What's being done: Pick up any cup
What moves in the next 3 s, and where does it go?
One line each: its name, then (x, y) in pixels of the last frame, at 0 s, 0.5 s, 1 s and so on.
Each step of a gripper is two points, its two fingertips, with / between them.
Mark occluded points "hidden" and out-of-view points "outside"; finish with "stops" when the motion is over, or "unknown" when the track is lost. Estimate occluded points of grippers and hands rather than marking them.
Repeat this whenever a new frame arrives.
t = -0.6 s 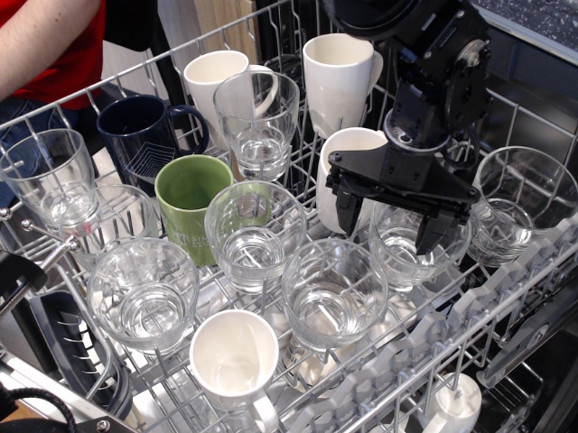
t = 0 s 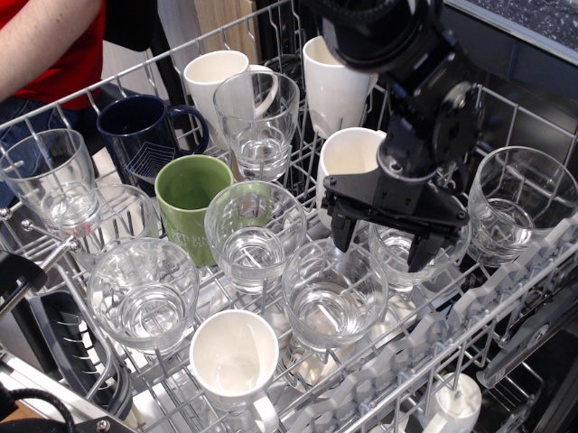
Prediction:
clear drinking glass: (333, 295) (333, 295) (333, 295) (333, 295) (333, 293) (334, 282) (333, 253)
black robot gripper: (342, 251)/(413, 271) (337, 268)/(404, 285) (338, 286)/(400, 303) (347, 308)/(405, 324) (362, 313)/(392, 321) (371, 302)/(388, 308) (372, 271)/(389, 280)

